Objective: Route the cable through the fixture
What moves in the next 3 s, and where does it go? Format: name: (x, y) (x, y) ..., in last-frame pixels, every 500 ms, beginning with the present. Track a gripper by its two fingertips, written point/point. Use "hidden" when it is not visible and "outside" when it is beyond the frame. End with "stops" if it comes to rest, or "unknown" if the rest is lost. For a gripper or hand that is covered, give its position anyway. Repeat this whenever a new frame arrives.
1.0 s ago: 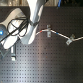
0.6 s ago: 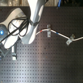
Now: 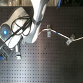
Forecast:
robot's right gripper: (23, 37)/(23, 36) (23, 37)/(23, 36) (22, 37)/(23, 36) (22, 37)/(22, 36) (22, 37)/(22, 36) (22, 37)/(22, 36) (20, 36)/(21, 35)

